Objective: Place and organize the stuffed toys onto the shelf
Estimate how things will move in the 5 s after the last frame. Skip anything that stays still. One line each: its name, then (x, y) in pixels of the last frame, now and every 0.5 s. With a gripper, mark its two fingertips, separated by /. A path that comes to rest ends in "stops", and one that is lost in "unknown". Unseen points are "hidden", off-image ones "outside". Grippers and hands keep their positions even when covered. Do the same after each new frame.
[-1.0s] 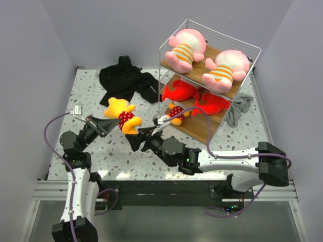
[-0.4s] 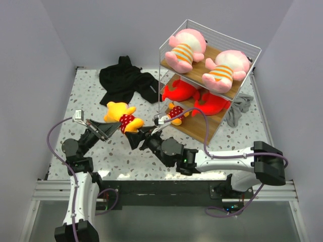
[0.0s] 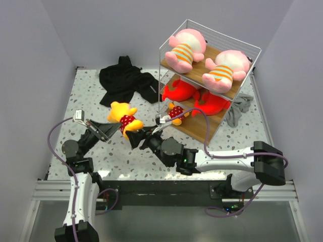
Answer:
yellow plush bear in red polka-dot shirt: (124, 118) (128, 120) (145, 123) (177, 128) (195, 129) (197, 125) (201, 123) stops
robot's left gripper: (121, 123)/(121, 123) (121, 123)/(120, 123) (118, 123)/(121, 118) (110, 122)/(119, 116) (105, 124)/(116, 119) (104, 124)/(116, 119) (104, 124)/(116, 119) (104, 124)/(116, 119) (104, 124)/(116, 119) (105, 123)/(117, 119) (121, 120)/(133, 124)
robot's right gripper: (127, 131)/(137, 128) (132, 130)/(132, 130) (148, 132)/(148, 132) (175, 138)/(175, 138) (190, 138)/(190, 138) (193, 131)/(193, 131) (197, 131)/(197, 129) (196, 135)/(198, 128) (195, 138)/(198, 128) (189, 140)/(195, 127) (164, 151)/(176, 136)

